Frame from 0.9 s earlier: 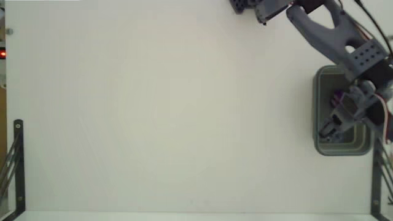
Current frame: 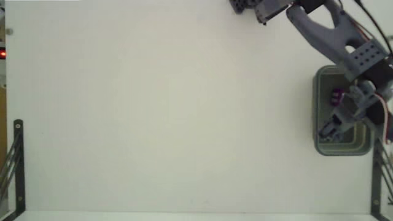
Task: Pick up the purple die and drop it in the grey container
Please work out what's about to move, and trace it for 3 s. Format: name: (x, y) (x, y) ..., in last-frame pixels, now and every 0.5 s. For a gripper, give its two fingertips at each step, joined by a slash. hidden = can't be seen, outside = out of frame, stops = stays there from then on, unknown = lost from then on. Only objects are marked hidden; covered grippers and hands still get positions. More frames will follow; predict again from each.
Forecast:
gripper: (363, 121)/(326, 74) (356, 120)/(321, 72) (337, 120)/(308, 70) (310, 114)/(290, 61) (287, 104)/(277, 52) (270, 95)/(267, 43) (265, 90)/(265, 40)

